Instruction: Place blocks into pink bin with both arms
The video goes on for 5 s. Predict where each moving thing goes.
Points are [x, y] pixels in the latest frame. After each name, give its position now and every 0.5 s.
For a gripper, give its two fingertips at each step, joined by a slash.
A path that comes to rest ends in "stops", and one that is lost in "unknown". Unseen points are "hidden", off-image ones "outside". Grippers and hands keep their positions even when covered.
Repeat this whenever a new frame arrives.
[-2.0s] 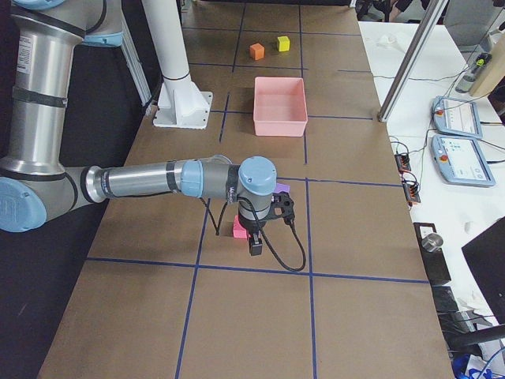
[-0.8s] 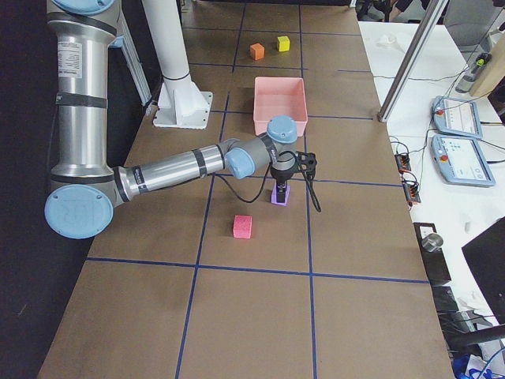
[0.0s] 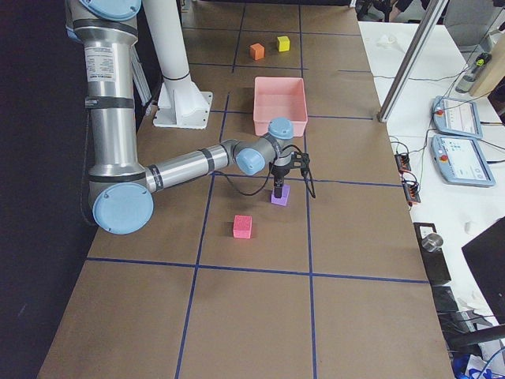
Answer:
purple block: [280, 195] [280, 195] [286, 181] [294, 161] [294, 135] [281, 100] [275, 105] [268, 111] [264, 114] hidden hidden
robot's left gripper: outside outside outside outside outside outside outside outside/[286, 7] [284, 16]/[285, 22] [282, 28]/[284, 35] [280, 37]/[281, 44]
robot's right gripper: [280, 179]/[278, 197] [276, 184]/[275, 202] [275, 187]/[274, 202] [282, 173]/[282, 185] [294, 126]/[293, 137] [276, 96]/[274, 105] [265, 93]/[262, 105] [280, 91]/[277, 106] [300, 111]/[302, 127] [308, 141]/[314, 159] [305, 151]/[312, 169]

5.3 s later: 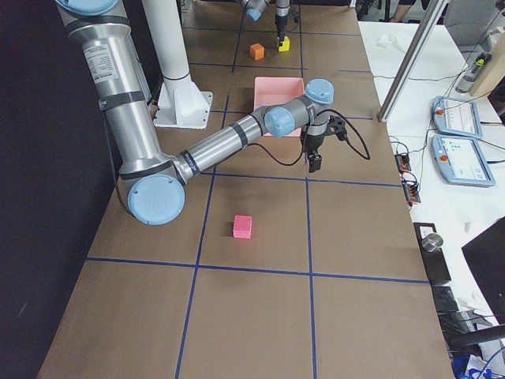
pink block: [242, 227] [242, 227] [242, 227] [242, 227] [242, 227] [242, 227] [242, 227] [242, 228] [243, 229] [244, 228] [256, 186]
yellow block: [283, 43] [286, 43] [293, 41] [299, 47] [287, 70] [276, 93] [272, 99] stops
robot's left gripper: [279, 38]/[281, 46] [279, 43]/[280, 49] [290, 42]/[290, 46] [298, 46]/[298, 50] [283, 70]/[282, 75] [277, 71]/[276, 81] stops
robot's right gripper: [304, 153]/[311, 171] [303, 155]/[310, 174] [296, 163]/[304, 182] [280, 188]/[289, 209] [259, 209]/[267, 232] [258, 211]/[262, 234] [259, 205]/[260, 226] [250, 212]/[252, 232] [240, 221]/[243, 241] [241, 223]/[243, 237] [257, 188]/[260, 201]

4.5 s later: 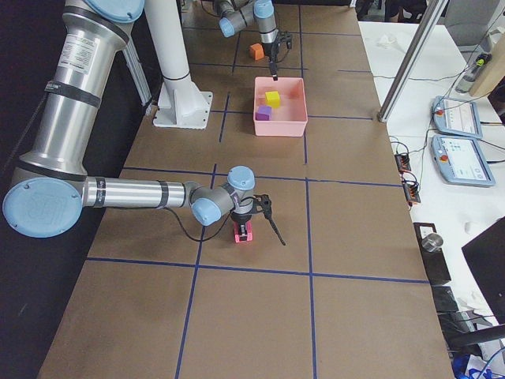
pink block: [243, 231] [255, 189] [267, 148] [279, 107] [281, 113] [282, 119] stops
robot's left gripper: [277, 71]/[276, 80] [275, 69]/[274, 79] [280, 54]/[274, 63] [281, 35]/[274, 44] [276, 31]/[268, 39] [274, 34]/[265, 41] [265, 42]/[253, 47] [260, 45]/[248, 49] stops
robot's right gripper: [241, 224]/[243, 238] [256, 192]/[259, 205] [274, 139]/[275, 151] [278, 104]/[276, 113] [275, 99]/[272, 111] [274, 100]/[271, 112] [273, 101]/[270, 114] [271, 101]/[268, 114] stops

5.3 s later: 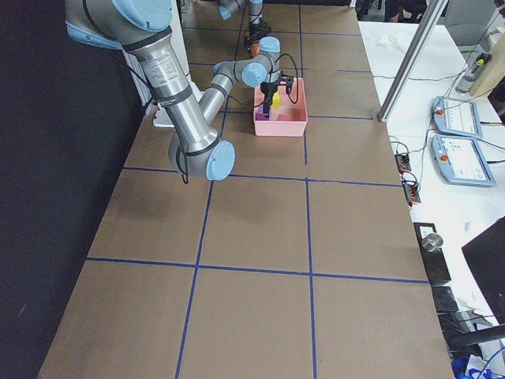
orange block: [256, 51] [257, 51] [258, 50] hidden hidden hidden hidden hidden [295, 107] stops
robot's left gripper: [261, 48]/[250, 53] [261, 50]/[251, 54] [260, 50]/[253, 53] [267, 46]/[262, 50] [276, 55]/[273, 60] [283, 70]/[282, 77] [289, 56]/[284, 65] [301, 24]/[294, 32] outside/[291, 3] outside outside
robot's right gripper: [270, 104]/[267, 117] [270, 105]/[267, 117] [270, 104]/[267, 117] [270, 102]/[268, 116] [282, 113]/[284, 128] [289, 135]/[295, 151] [289, 158]/[297, 177] [273, 196]/[284, 217] [253, 224]/[260, 250] [251, 228]/[254, 255] [252, 228]/[254, 255]

